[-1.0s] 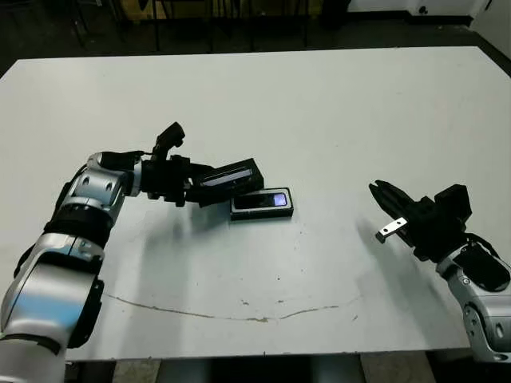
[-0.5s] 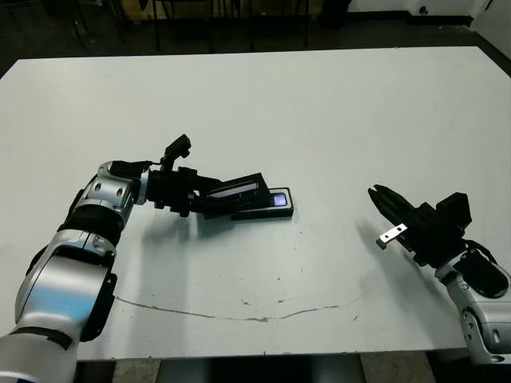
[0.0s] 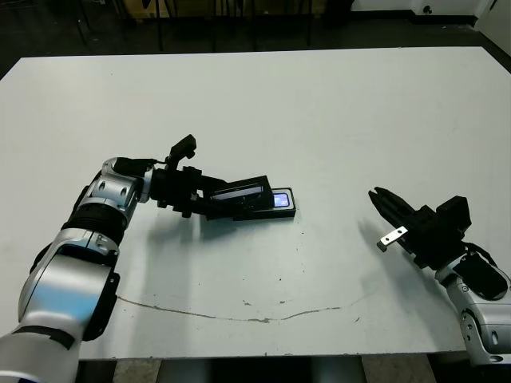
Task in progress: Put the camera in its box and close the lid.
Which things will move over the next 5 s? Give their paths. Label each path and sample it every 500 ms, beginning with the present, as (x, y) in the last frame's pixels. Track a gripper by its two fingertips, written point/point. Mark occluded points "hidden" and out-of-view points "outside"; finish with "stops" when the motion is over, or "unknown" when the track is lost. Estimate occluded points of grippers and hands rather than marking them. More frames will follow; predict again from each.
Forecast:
black box lid: (240, 197) (248, 199) (257, 199) (265, 199) (270, 200) (270, 201) (270, 202) (269, 203) (264, 202) stops
left gripper: (232, 185)/(237, 214) (241, 188)/(245, 218) (249, 189)/(254, 219) (258, 189)/(263, 219) (263, 189)/(268, 220) (264, 190)/(268, 221) (264, 191)/(267, 222) (263, 191)/(265, 223) (267, 188)/(270, 228) (234, 191)/(235, 235) (171, 174)/(191, 213)
right gripper: (369, 191)/(375, 188) (372, 195)/(379, 191) (375, 197)/(381, 193) (377, 198)/(384, 194) (378, 199)/(385, 196) (375, 201)/(382, 198) (374, 202)/(380, 199) (374, 201)/(381, 197) (373, 202)/(380, 198) (371, 201)/(378, 197) (369, 201)/(375, 197)

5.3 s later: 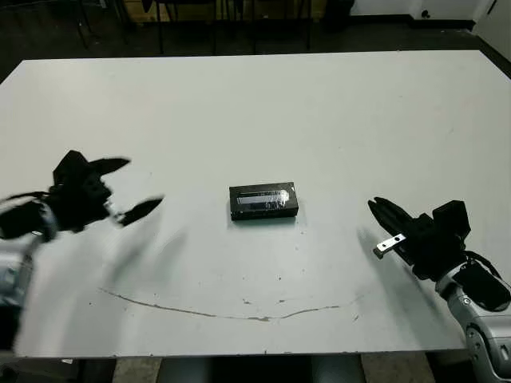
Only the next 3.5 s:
left gripper: (131, 160)/(164, 196) (228, 121)/(255, 129) (274, 180)/(282, 180) (271, 180)/(280, 180) (271, 180)/(279, 181) (270, 181)/(277, 182) (232, 174)/(239, 175) (182, 160)/(188, 161)

